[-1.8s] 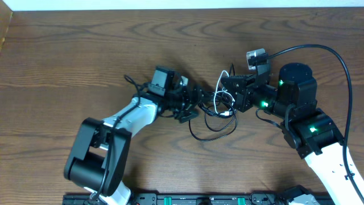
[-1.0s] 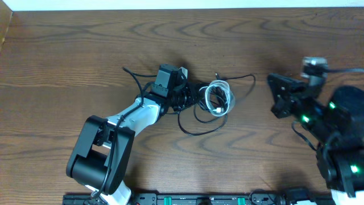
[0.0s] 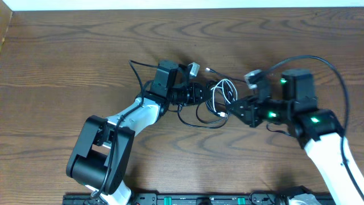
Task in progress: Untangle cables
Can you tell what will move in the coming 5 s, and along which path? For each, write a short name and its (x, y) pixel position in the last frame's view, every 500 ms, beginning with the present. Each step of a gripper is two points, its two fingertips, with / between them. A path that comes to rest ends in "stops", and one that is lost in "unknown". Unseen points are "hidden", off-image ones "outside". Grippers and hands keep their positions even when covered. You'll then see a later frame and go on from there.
black cable: (213, 102) (213, 103) (213, 104) (213, 104) (212, 104) (212, 104) (212, 105) (212, 105) (210, 107) (207, 108) (206, 108)
white cable: (222, 96) (224, 97) (222, 99) (222, 99) (222, 99) (218, 99) (221, 100) (220, 100) (214, 101) (212, 101) (211, 100)
robot's left gripper: (213, 94)/(214, 94) (214, 96)/(215, 95) (215, 97)/(215, 96) (215, 97)/(215, 96) (214, 97)/(215, 96) (214, 96)/(215, 96) (214, 96)/(215, 96) (207, 102)/(214, 97) (187, 116)/(205, 105) (203, 121)/(208, 116) (215, 117)/(216, 117)
robot's right gripper: (227, 107)/(231, 105) (218, 109)/(223, 107) (216, 106)/(220, 105) (214, 107)/(218, 106) (218, 106)/(218, 106) (208, 97)/(208, 97) (214, 108)/(215, 108) (219, 111)/(226, 112) (219, 117)/(225, 118) (220, 114)/(220, 114) (220, 114)/(220, 114)

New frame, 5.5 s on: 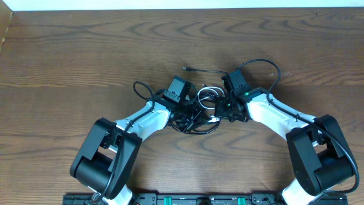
robot's left gripper: (206, 122)/(206, 121) (202, 123)/(204, 120) (203, 125)/(205, 121) (203, 123)/(204, 122) (199, 110)/(200, 109) (193, 100)/(193, 99) (192, 119)/(196, 114) (198, 117)/(200, 113) (200, 115)/(201, 114) (197, 116)/(201, 110) (192, 113)/(196, 107)

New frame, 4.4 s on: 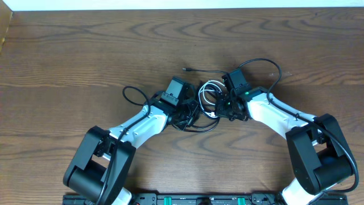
black cable: (206, 105) (206, 106) (206, 106) (206, 106) (206, 106) (204, 106) (203, 106) (204, 110) (204, 112) (204, 112) (215, 105)
white cable: (211, 97) (211, 98) (211, 98) (211, 99) (210, 100) (209, 100) (207, 100) (206, 104) (205, 106) (206, 107) (217, 97)
robot's left gripper: (199, 116)/(201, 112) (191, 113)/(195, 106) (195, 115)/(199, 109) (198, 117)/(199, 116) (200, 120)/(202, 117) (200, 119)/(201, 118) (191, 99)/(192, 99) (185, 105)/(186, 105) (168, 110)/(172, 105) (157, 114)/(161, 109) (161, 111)/(165, 106)
robot's right gripper: (220, 112)/(220, 112) (220, 112)/(220, 112) (220, 112)/(220, 112) (220, 112)/(220, 112) (220, 112)/(220, 112) (220, 112)/(220, 112) (218, 113)/(218, 113) (217, 115)/(218, 115) (197, 120)/(207, 113) (195, 124)/(202, 118) (199, 115)/(199, 115)

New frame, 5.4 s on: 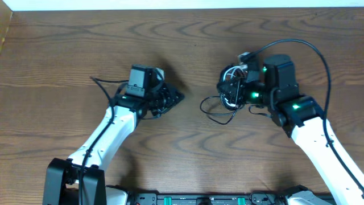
black cable: (229, 96) (234, 103) (241, 108) (244, 108) (245, 107) (246, 107) (243, 105) (239, 106) (232, 102) (227, 98) (227, 97)
white cable: (233, 84) (237, 101) (244, 108) (246, 109) (247, 108) (248, 107) (243, 104) (239, 104) (236, 98) (231, 90) (232, 87)
robot's left gripper: (181, 100)/(186, 96) (204, 99)/(210, 97) (216, 99)/(222, 99) (224, 102)/(232, 102) (227, 103)/(235, 103) (230, 107)/(238, 106) (233, 105)/(241, 107) (233, 105)/(234, 105) (230, 104)/(231, 104) (220, 93)/(220, 94) (218, 92)/(219, 92)
robot's right gripper: (219, 85)/(219, 85) (230, 91)/(230, 91) (238, 84)/(238, 84) (239, 84)/(239, 84) (242, 83)/(242, 83) (244, 82)/(244, 82) (237, 80)/(237, 80) (229, 84)/(229, 84) (247, 64)/(256, 73) (271, 93)/(282, 101) (251, 97)/(259, 102)

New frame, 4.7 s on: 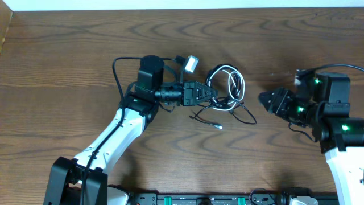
black cable: (225, 97) (227, 97) (227, 97) (227, 97) (227, 98) (231, 102) (228, 103) (225, 104) (223, 104) stops
white cable: (229, 87) (234, 87) (235, 88) (235, 89) (249, 92) (264, 100) (282, 100) (286, 105) (263, 107) (241, 94) (225, 94)
robot's left gripper: (217, 93)/(217, 93) (218, 93)/(219, 94) (218, 94)/(219, 95) (218, 94)/(219, 95) (219, 95)/(219, 96) (222, 98)/(222, 98) (220, 96)/(220, 96) stops
robot's right gripper: (260, 96)/(270, 102) (249, 95)/(257, 100) (252, 91)/(262, 94) (248, 88)/(255, 91) (283, 96)/(294, 101) (316, 99)/(326, 108) (352, 108)/(362, 127) (350, 102)/(361, 127) (307, 111)/(327, 134) (283, 103)/(288, 106) (256, 105)/(261, 102)

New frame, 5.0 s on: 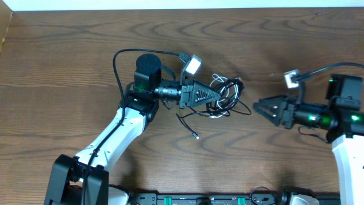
black cable: (222, 102) (221, 101) (221, 99) (223, 98) (224, 97) (222, 96) (220, 93) (219, 88) (218, 84) (220, 88) (221, 91)
white cable: (225, 94) (224, 96) (225, 96) (226, 93) (226, 91) (223, 91) (220, 91) (216, 90) (212, 90) (215, 94) (217, 97)
robot's left gripper: (219, 96)/(219, 96) (220, 91)/(220, 91) (220, 89)/(220, 90) (220, 89)/(221, 90) (221, 87)/(221, 87) (221, 85)/(221, 86) (221, 80)/(221, 80) (221, 72)/(221, 72) (220, 66)/(220, 66) (221, 89)/(221, 90) (222, 77)/(222, 78)
robot's right gripper: (256, 105)/(261, 102) (238, 108)/(244, 100) (239, 102)/(244, 98) (253, 92)/(263, 95) (239, 92)/(245, 94) (230, 101)/(235, 103) (234, 99)/(240, 102) (226, 91)/(233, 94) (220, 86)/(228, 90) (246, 81)/(252, 79) (243, 105)/(246, 94)

